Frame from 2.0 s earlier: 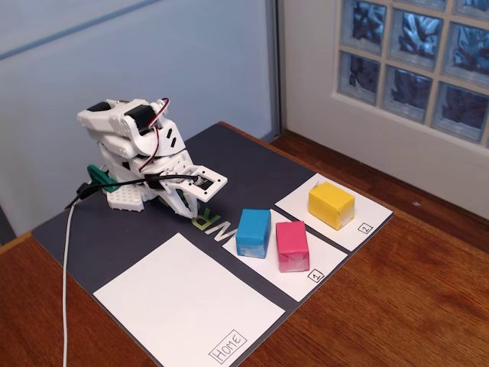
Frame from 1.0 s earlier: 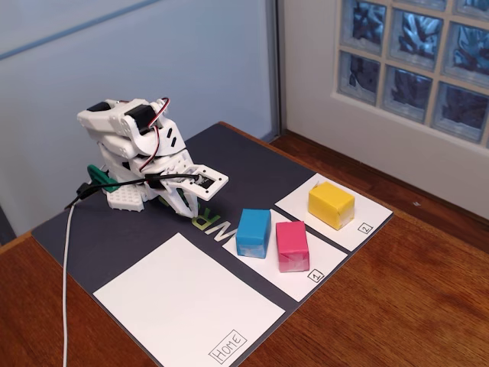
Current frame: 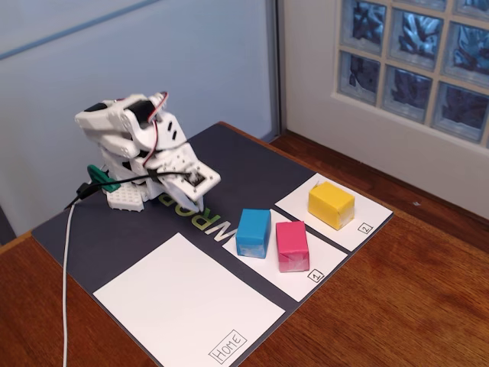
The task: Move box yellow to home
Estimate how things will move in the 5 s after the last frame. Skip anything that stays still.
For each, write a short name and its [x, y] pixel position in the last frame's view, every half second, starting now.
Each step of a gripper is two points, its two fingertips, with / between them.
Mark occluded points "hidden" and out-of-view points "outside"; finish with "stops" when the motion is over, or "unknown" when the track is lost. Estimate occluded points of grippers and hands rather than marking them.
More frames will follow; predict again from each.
gripper: [194, 213]/[193, 213] [221, 170]/[221, 170] [265, 125]/[265, 125] [303, 139]/[303, 139] [316, 158]/[316, 158] [331, 175]/[330, 176] [360, 173]/[327, 208] [372, 162]/[334, 209] [366, 182]/[327, 220] [377, 178]/[345, 217] [369, 181]/[340, 216]

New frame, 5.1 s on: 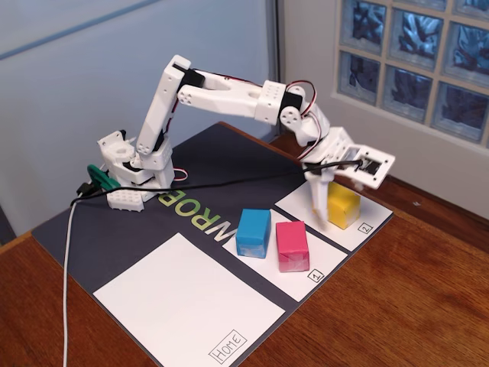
yellow box: [338, 204] [337, 206] [341, 203] [345, 202] [345, 201] [343, 181] [332, 149] [295, 179] [251, 223] [208, 268] [197, 287]
gripper: [361, 187]/[332, 222] [354, 185]/[326, 220] [357, 188]/[328, 222] [360, 193]/[344, 210] [356, 197]/[344, 213] [355, 179]/[347, 195] [342, 143]/[338, 157] [307, 152]/[298, 167] [250, 203]/[230, 217] [220, 266]/[198, 279] [211, 297]/[190, 310]

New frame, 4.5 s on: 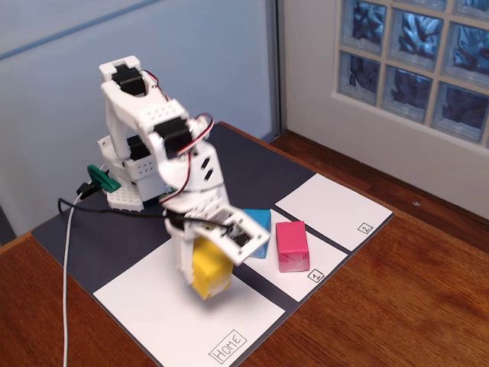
yellow box: [208, 268] [197, 287] [186, 307] [182, 310] [178, 313] stops
gripper: [220, 266]/[198, 279] [211, 297]/[190, 310] [198, 309]/[176, 321] [193, 310]/[157, 330] [203, 298]/[162, 317] [203, 249]/[185, 256] [216, 205]/[216, 205] [201, 208]/[201, 208] [196, 217]/[196, 217] [189, 213]/[189, 213] [189, 213]/[189, 213]

